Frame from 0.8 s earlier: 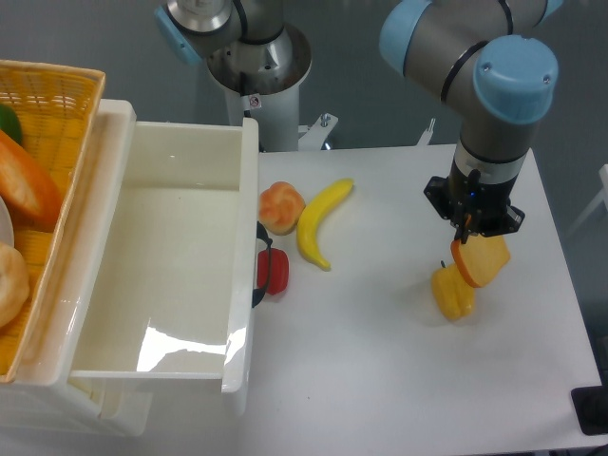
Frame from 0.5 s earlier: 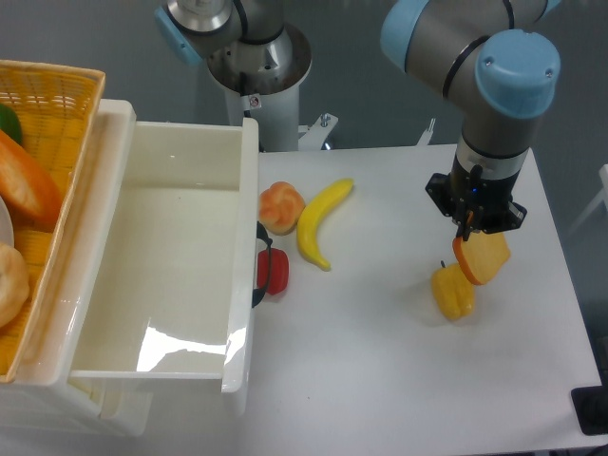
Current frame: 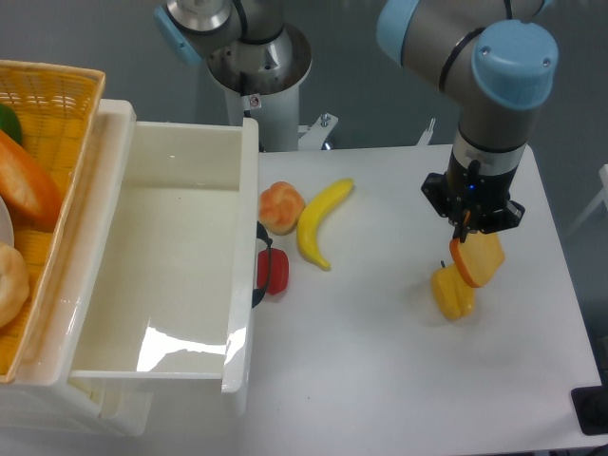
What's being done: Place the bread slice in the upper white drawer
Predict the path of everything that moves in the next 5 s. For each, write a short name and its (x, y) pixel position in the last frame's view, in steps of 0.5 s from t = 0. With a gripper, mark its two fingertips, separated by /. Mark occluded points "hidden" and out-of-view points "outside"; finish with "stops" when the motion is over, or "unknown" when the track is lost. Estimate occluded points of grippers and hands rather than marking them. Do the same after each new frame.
bread slice: (477, 258) (454, 243) (356, 224) (251, 210) (192, 199) (186, 213) (190, 257) (193, 301) (195, 321) stops
gripper: (464, 234)/(464, 234) (443, 220)/(443, 220) (358, 193)/(358, 193) (230, 179)/(230, 179) (169, 169)/(169, 169) (176, 187)/(153, 180) (219, 195)/(145, 176) (320, 186)/(248, 185) (446, 180)/(379, 186) (489, 189)/(427, 186) (487, 189)/(432, 178)

